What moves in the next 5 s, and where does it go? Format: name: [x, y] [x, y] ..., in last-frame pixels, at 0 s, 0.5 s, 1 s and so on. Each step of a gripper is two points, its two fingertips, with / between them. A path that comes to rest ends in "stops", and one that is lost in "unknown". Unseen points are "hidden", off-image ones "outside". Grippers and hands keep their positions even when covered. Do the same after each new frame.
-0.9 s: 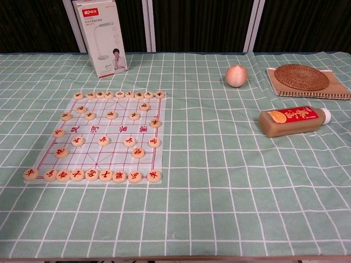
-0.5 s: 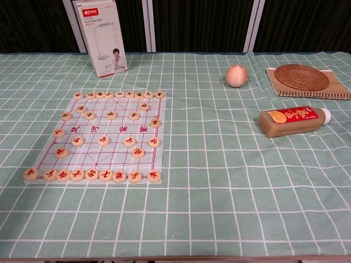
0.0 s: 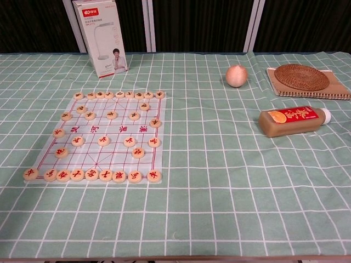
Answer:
round wooden red soldier chess piece: [78, 141] [78, 141] [78, 141] [78, 141] [78, 141] [78, 141] [78, 141] [78, 141] [78, 141] [79, 133] [83, 130]
robot gripper with orange fingertips: outside outside [0, 85]/[14, 53] [34, 127]/[43, 106] [61, 138]/[68, 123] [70, 140]/[76, 128] [75, 144]/[80, 132] [77, 146]/[82, 135] [77, 146]/[82, 137] [79, 138]/[83, 128] [83, 134]/[87, 125]

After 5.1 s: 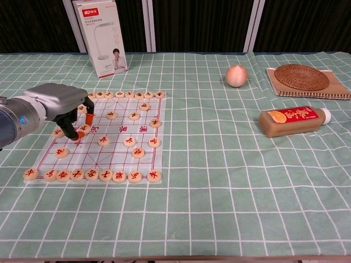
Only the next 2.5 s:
robot gripper with orange fingertips: [84, 134]/[88, 125] [82, 135]/[86, 126] [82, 136]/[86, 126] [82, 136]/[88, 123] [77, 123]/[84, 105] [29, 80]/[33, 57]

